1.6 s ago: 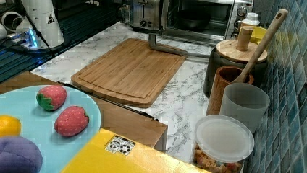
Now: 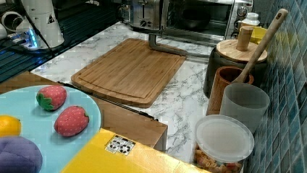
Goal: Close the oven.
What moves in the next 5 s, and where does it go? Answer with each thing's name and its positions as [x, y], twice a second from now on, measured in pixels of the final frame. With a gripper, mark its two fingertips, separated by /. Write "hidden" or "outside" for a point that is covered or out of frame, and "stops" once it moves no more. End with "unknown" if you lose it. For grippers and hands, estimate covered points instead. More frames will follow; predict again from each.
toaster oven glass door: [186, 42] [186, 42] [186, 42] [186, 42] [186, 42] [186, 42] [186, 42] [186, 40] [188, 31] [191, 24] [194, 19]
robot gripper: outside outside [152, 39]/[176, 47] [152, 40]/[175, 48] [153, 42]/[173, 48] [153, 43]/[171, 48] [153, 42]/[171, 47] [154, 39]/[172, 46] [158, 30]/[175, 38] outside outside

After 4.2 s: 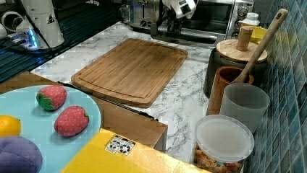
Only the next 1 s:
toaster oven glass door: [189, 27] [192, 22] [196, 16]

